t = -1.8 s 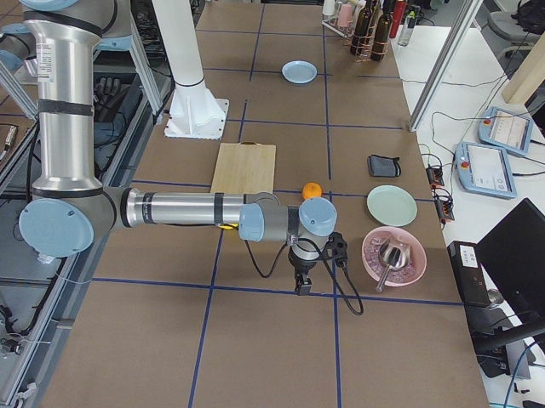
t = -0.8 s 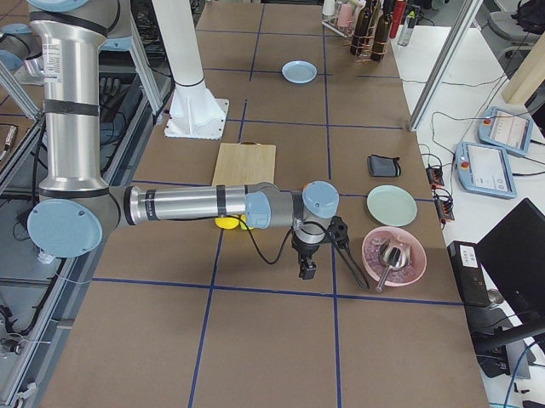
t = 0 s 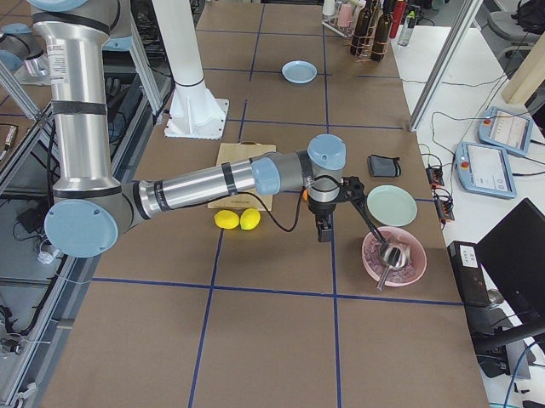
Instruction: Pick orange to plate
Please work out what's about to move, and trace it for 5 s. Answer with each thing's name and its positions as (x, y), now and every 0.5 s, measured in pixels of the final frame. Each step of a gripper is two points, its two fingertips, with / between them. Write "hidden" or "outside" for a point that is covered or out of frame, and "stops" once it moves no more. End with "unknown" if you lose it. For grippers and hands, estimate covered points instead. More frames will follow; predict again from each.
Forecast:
light blue plate: (299, 72) (299, 72) (299, 72) (299, 72) (299, 72) (301, 75) (307, 82) (313, 90) (315, 99) (309, 114) (305, 122)
robot's left gripper: outside (317, 11)/(312, 16) (307, 39)/(306, 43) (303, 53)/(303, 58) (302, 60)/(302, 65) (302, 64)/(302, 66) (302, 65)/(302, 65) (312, 73)/(312, 73) (312, 97)/(312, 97) (305, 107)/(305, 107) (302, 107)/(303, 110)

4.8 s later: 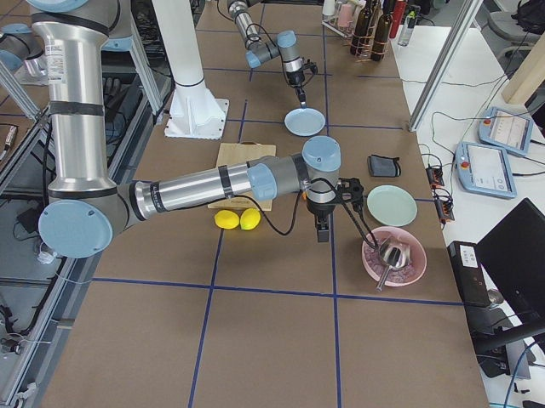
orange: (312, 192) (312, 192) (312, 192) (312, 192) (312, 192) (312, 192) (312, 192) (312, 192) (312, 192) (313, 179) (316, 150)
robot's left gripper: (303, 108)/(303, 109) (304, 96)/(305, 103) (321, 48)/(317, 57) (326, 2)/(322, 10) outside outside stops
robot's right gripper: (319, 213)/(322, 239) (318, 213)/(321, 239) (322, 205)/(327, 231) (320, 189)/(330, 213) (315, 180)/(326, 202) (307, 173)/(315, 192) (306, 176)/(314, 193) (306, 182)/(313, 198) (306, 186)/(313, 201) (308, 187)/(314, 199) (316, 157)/(322, 169)

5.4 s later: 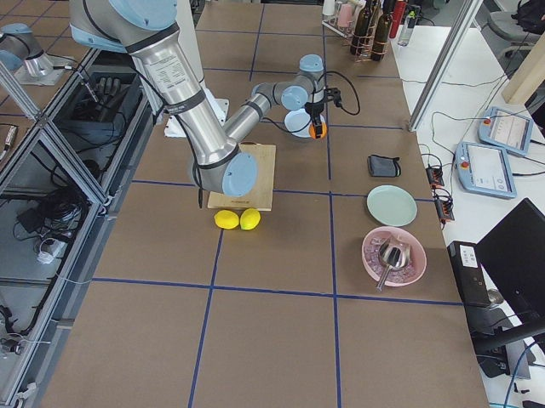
orange: (318, 130) (314, 126) (310, 122) (308, 120) (308, 120) (308, 120) hidden hidden (308, 120) stops
robot's right gripper: (315, 128)/(318, 139) (311, 114)/(313, 123) (306, 117)/(308, 126) (307, 113)/(309, 124) (323, 107)/(328, 120) (339, 141)/(353, 157) (333, 196)/(350, 217) (293, 252)/(302, 280) (277, 265)/(282, 295) stops

